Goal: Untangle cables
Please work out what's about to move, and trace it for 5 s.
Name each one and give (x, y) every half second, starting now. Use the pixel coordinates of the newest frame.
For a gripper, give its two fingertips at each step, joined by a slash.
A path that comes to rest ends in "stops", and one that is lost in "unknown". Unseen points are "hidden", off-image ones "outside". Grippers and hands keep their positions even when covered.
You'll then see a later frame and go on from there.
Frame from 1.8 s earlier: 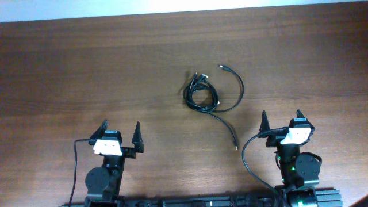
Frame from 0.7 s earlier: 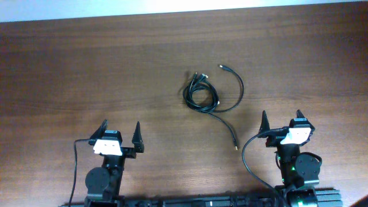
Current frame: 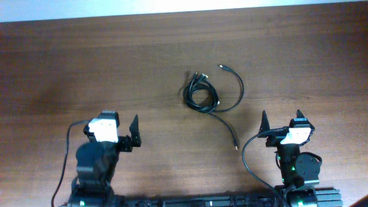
black cable: (201, 94) (201, 94) (201, 94) (201, 94) (201, 94) (201, 94) (201, 94) (201, 94) (201, 94) (201, 87) (206, 88)
robot's left gripper: (105, 115)/(137, 117) (116, 115)/(145, 118) (123, 106)/(152, 113) (124, 106)/(152, 113) (137, 93)/(163, 99) (169, 103)/(191, 98) (189, 107)/(207, 105) (203, 94)/(219, 104) (206, 100)/(221, 109) (218, 103)/(218, 103) (208, 96)/(208, 96)
robot's right gripper: (265, 112)/(296, 111) (265, 112)/(296, 111) (265, 112)/(296, 111) (265, 112)/(296, 111) (265, 112)/(296, 111) (264, 120)/(294, 118) (256, 116)/(286, 114) (255, 113)/(283, 115) (256, 112)/(284, 116) (256, 113)/(284, 117) (243, 110)/(268, 111)

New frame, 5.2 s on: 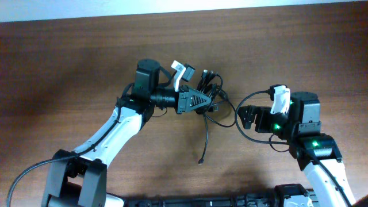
black cable: (217, 101) (219, 90) (224, 90) (231, 95) (231, 95) (229, 93) (227, 93) (225, 95) (226, 98) (229, 100) (235, 102)
black cable: (208, 108) (212, 99) (218, 99) (226, 106) (226, 105) (224, 102) (219, 101) (210, 101) (208, 101) (219, 101) (225, 100)
black cable: (209, 92) (212, 83) (218, 83) (227, 90) (225, 89) (221, 87) (213, 85) (200, 86) (198, 89) (211, 94) (219, 97)
robot's left gripper: (210, 100)/(210, 100) (211, 95)/(211, 95) (220, 88)/(220, 88) (229, 96)/(229, 96) (226, 100)/(226, 100) (220, 86)/(220, 86) (227, 85)/(227, 85) (224, 91)/(224, 91) (156, 71)/(163, 70) (184, 82)/(199, 84) (201, 94)/(214, 98)
robot's right gripper: (239, 110)/(262, 111) (238, 110)/(260, 110) (235, 89)/(257, 84) (232, 87)/(242, 83) (246, 91)/(246, 91) (225, 101)/(231, 97) (224, 98)/(229, 93) (230, 98)/(230, 98) (263, 94)/(263, 94) (240, 89)/(240, 89) (240, 90)/(240, 90)

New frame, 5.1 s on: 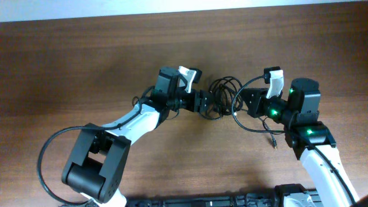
black cable: (236, 102) (237, 102) (234, 99) (216, 102) (223, 107) (222, 107) (227, 105) (232, 103) (234, 106) (237, 111) (217, 96)
black cable: (225, 99) (228, 99) (203, 97) (203, 97) (211, 101) (211, 103) (216, 110) (220, 117) (225, 118) (230, 118) (208, 97)
black cable: (221, 98) (224, 97) (185, 78) (195, 77) (206, 78) (205, 81) (209, 90) (213, 100) (218, 101) (223, 101) (208, 86)
robot's left gripper: (204, 96)/(216, 100) (213, 102)/(224, 106) (155, 60)/(156, 60) (190, 69)/(190, 69) (198, 68)/(198, 68) (198, 70)/(198, 70) (166, 82)/(168, 82) (170, 89)/(191, 90) (185, 100)/(205, 104) (210, 111)/(220, 111) (210, 82)/(210, 82)
robot's right gripper: (240, 91)/(240, 91) (244, 94)/(244, 94) (289, 106)/(289, 106) (245, 94)/(256, 95) (223, 103)/(232, 103) (212, 103)/(213, 103) (230, 86)/(230, 86) (246, 69)/(246, 69) (244, 105)/(260, 106) (261, 112)/(275, 120) (235, 104)/(251, 109)

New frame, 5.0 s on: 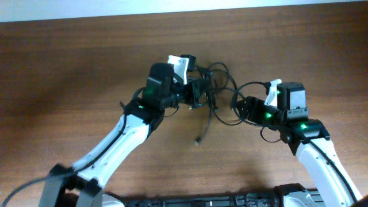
black cable: (217, 95) (213, 108) (208, 112) (195, 118) (190, 119) (189, 120) (189, 120) (189, 121) (191, 113) (194, 109) (206, 110)
black cable: (208, 97) (210, 100) (204, 103) (188, 106) (178, 112) (175, 113) (175, 114) (175, 114) (178, 108) (185, 103) (189, 105)
black cable: (208, 85) (207, 94) (200, 97) (182, 100) (174, 104) (171, 105) (172, 105) (172, 105) (180, 95) (190, 87) (186, 88)
robot's left gripper: (210, 83)/(210, 83) (223, 84)/(223, 84) (224, 81)/(224, 81) (185, 73)/(185, 73) (134, 96)/(158, 89) (156, 107)/(177, 106) (173, 100)/(174, 100) (181, 104)/(193, 104) (186, 105)/(186, 105) (193, 77)/(193, 77) (203, 83)/(203, 83)
robot's right gripper: (238, 104)/(254, 110) (216, 100)/(226, 104) (212, 97)/(217, 98) (226, 99)/(227, 99) (216, 109)/(225, 111) (220, 112)/(230, 114) (221, 112)/(230, 114) (221, 112)/(230, 115) (221, 112)/(230, 114) (208, 99)/(216, 94) (213, 101)/(213, 101)

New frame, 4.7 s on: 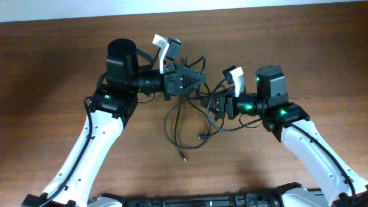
black cable: (195, 112) (215, 109) (253, 112) (251, 124) (251, 130) (237, 123) (214, 114) (206, 116) (212, 107) (242, 79) (292, 53)
black cable: (189, 103) (190, 106) (221, 121) (221, 121) (221, 121) (202, 104) (181, 85) (177, 86) (171, 86) (164, 89) (159, 101)
black cable: (193, 87) (181, 89) (227, 109) (227, 109) (227, 109) (205, 87) (179, 63) (176, 62) (169, 65) (159, 76) (156, 85)
robot's left gripper: (204, 78)/(204, 78) (158, 77)/(158, 77) (48, 83)/(48, 83) (146, 75)/(162, 74) (207, 93)/(221, 101) (213, 101)/(213, 101) (163, 58)/(163, 58) (154, 55)/(154, 55) (146, 57)/(146, 57) (136, 82)/(136, 82) (123, 97)/(123, 97)
robot's right gripper: (202, 103)/(209, 97) (241, 104)/(241, 104) (312, 106)/(312, 106) (281, 109)/(289, 113) (284, 117)/(293, 122) (285, 117)/(294, 122) (252, 97)/(264, 99) (207, 119)/(218, 116) (209, 126)/(209, 126) (277, 62)/(277, 62) outside

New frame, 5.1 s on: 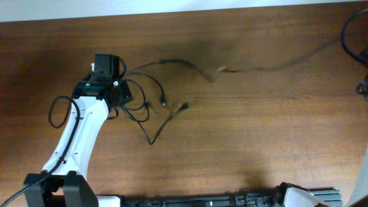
black cable: (305, 58) (322, 76) (333, 86) (332, 88) (330, 90) (328, 91) (328, 91) (328, 91) (328, 91) (328, 91) (330, 90)
black cable: (154, 101) (158, 103) (158, 103) (168, 107) (178, 111) (189, 115) (190, 122) (190, 122) (210, 106) (269, 85) (302, 92)
black cable: (151, 85) (163, 88) (163, 88) (173, 90) (184, 93) (194, 95) (194, 99) (194, 99) (183, 96) (166, 92) (163, 92)
robot's left gripper: (119, 97)/(119, 97) (138, 89)/(138, 89) (139, 90)/(139, 90) (177, 87)/(179, 88) (153, 86)/(171, 92) (156, 78)/(175, 83) (176, 87)/(192, 93) (175, 100)/(188, 103) (166, 99)/(166, 99) (134, 99)/(134, 99) (132, 97)/(132, 97)
robot's right gripper: outside (358, 55)/(358, 55) outside (315, 69)/(335, 81) (264, 96)/(286, 102) (211, 118)/(223, 119) (214, 120)/(216, 121) (213, 125)/(216, 125) (236, 104)/(236, 104) (364, 61)/(364, 61) outside

